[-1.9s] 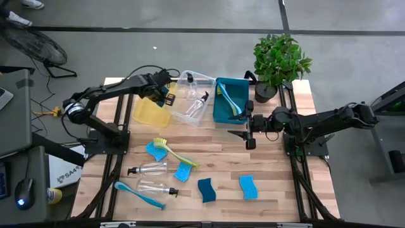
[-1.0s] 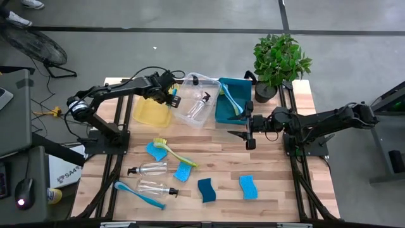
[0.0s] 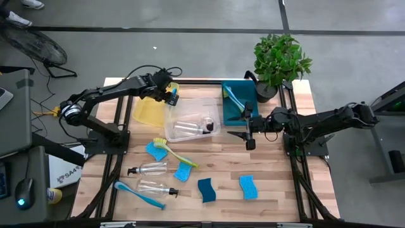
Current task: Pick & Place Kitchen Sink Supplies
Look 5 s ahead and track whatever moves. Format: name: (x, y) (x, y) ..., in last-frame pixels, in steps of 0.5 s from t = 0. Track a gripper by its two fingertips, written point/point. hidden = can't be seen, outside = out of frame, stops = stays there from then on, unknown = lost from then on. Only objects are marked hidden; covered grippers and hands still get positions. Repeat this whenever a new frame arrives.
robot's left gripper: (164, 96)/(171, 98) (163, 95)/(170, 97) (161, 91)/(168, 94) (160, 90)/(167, 93) (161, 90)/(168, 93) (160, 89)/(167, 92) (162, 86)/(169, 89) stops
robot's right gripper: (227, 131)/(227, 120) (227, 131)/(227, 120) (227, 131)/(226, 120) (227, 132)/(226, 121) (227, 132)/(226, 121) (227, 132)/(226, 121) (227, 133)/(226, 122) (219, 132)/(219, 122) (213, 121)/(213, 112) (211, 117)/(212, 111) (212, 114)/(212, 114)

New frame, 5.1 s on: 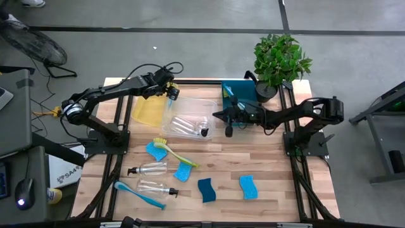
clear plastic bin: (190, 118) (190, 118) (190, 118) (190, 118) (190, 118) (190, 118) (189, 118) (188, 118) (189, 119) (196, 121) (198, 121)
clear pump bottle: (202, 126) (203, 127) (203, 129) (203, 131) (202, 132) (200, 132) (199, 132) (198, 132) (199, 132) (210, 128) (211, 123)
robot's left gripper: (162, 85)/(171, 89) (164, 82)/(173, 87) (163, 81)/(172, 85) (164, 81)/(173, 85) (172, 80)/(180, 85) (173, 81)/(181, 86) (176, 78)/(184, 83) (176, 77)/(185, 84) (178, 80)/(185, 85) stops
robot's right gripper: (212, 114)/(213, 114) (213, 115)/(213, 115) (214, 116)/(214, 116) (211, 113)/(211, 113) (201, 106)/(201, 106) (191, 108)/(191, 108) (192, 109)/(192, 109) stops

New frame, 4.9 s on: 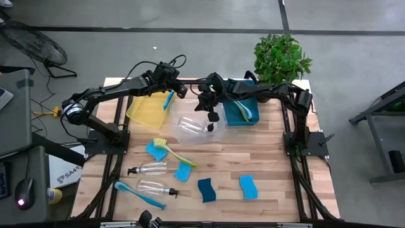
clear plastic bin: (198, 121) (200, 120) (200, 120) (200, 120) (200, 120) (200, 120) (200, 120) (198, 119) (197, 118) (198, 113) (197, 107)
clear pump bottle: (195, 126) (197, 126) (197, 126) (197, 126) (197, 126) (197, 126) (197, 126) (196, 124) (195, 126) (197, 122) (198, 115)
clear pump bottle: (211, 124) (212, 121) (212, 121) (212, 121) (212, 121) (212, 121) (212, 121) (210, 118) (206, 113) (203, 105) (202, 99)
robot's left gripper: (180, 81)/(184, 84) (177, 81)/(186, 87) (176, 79)/(185, 86) (176, 76)/(185, 83) (176, 80)/(185, 86) (176, 83)/(182, 87) (178, 90)/(178, 90) (178, 96)/(178, 96) (181, 106)/(181, 106) (181, 104)/(181, 104) (180, 100)/(180, 100)
robot's right gripper: (195, 110)/(195, 110) (194, 109)/(194, 109) (201, 107)/(201, 107) (210, 139)/(210, 139) (218, 138)/(218, 138) (223, 144)/(223, 144) (222, 140)/(222, 140) (220, 130)/(220, 130) (217, 117)/(217, 117) (218, 103)/(218, 103) (217, 97)/(217, 97)

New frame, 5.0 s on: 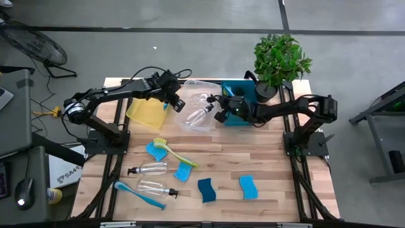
clear plastic bin: (197, 107) (197, 107) (197, 106) (197, 106) (197, 106) (197, 102) (197, 97) stops
clear pump bottle: (198, 115) (198, 114) (197, 114) (197, 114) (197, 114) (197, 109) (198, 104) stops
clear pump bottle: (202, 99) (201, 98) (201, 98) (201, 98) (201, 98) (201, 93) (201, 87) stops
robot's left gripper: (180, 100)/(180, 100) (180, 94)/(180, 94) (175, 87)/(175, 87) (176, 87)/(176, 87) (179, 93)/(179, 93) (179, 93)/(179, 93) (179, 94)/(179, 94) (176, 101)/(176, 101) (173, 116)/(173, 116) (171, 123)/(171, 123) (172, 126)/(172, 126)
robot's right gripper: (217, 97)/(217, 97) (221, 89)/(221, 89) (222, 89)/(222, 89) (216, 121)/(216, 121) (208, 137)/(208, 137) (203, 127)/(203, 127) (205, 118)/(205, 118) (206, 128)/(206, 128) (216, 140)/(216, 140) (213, 152)/(213, 152) (203, 162)/(203, 155)

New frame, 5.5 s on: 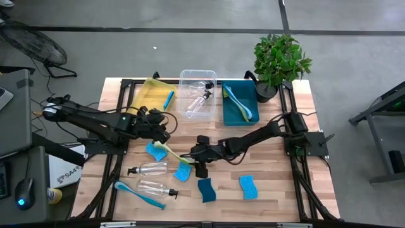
green dish brush: (174, 153) (174, 152) (174, 152) (174, 151) (173, 152) (177, 149) (185, 142) (193, 136) (216, 119) (233, 99) (232, 97)
robot's right gripper: (189, 163)/(190, 155) (185, 160)/(185, 151) (189, 165)/(189, 157) (191, 166)/(191, 159) (191, 162)/(191, 159) (192, 161)/(192, 158) (195, 151)/(195, 149) (211, 144)/(211, 141) (228, 134)/(229, 132) (241, 118)/(242, 117) (241, 115)/(242, 113)

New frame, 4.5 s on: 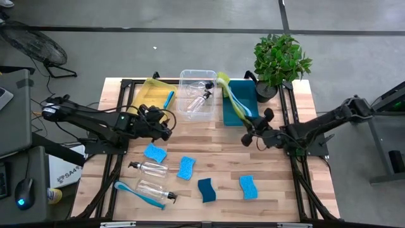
robot's right gripper: (241, 118)/(242, 117) (241, 115)/(242, 113) (246, 111)/(248, 110) (250, 112)/(252, 111) (251, 114)/(252, 112) (248, 113)/(249, 111) (247, 114)/(250, 111) (246, 115)/(251, 110) (245, 116)/(250, 110) (243, 135)/(245, 128) (257, 165)/(256, 157)

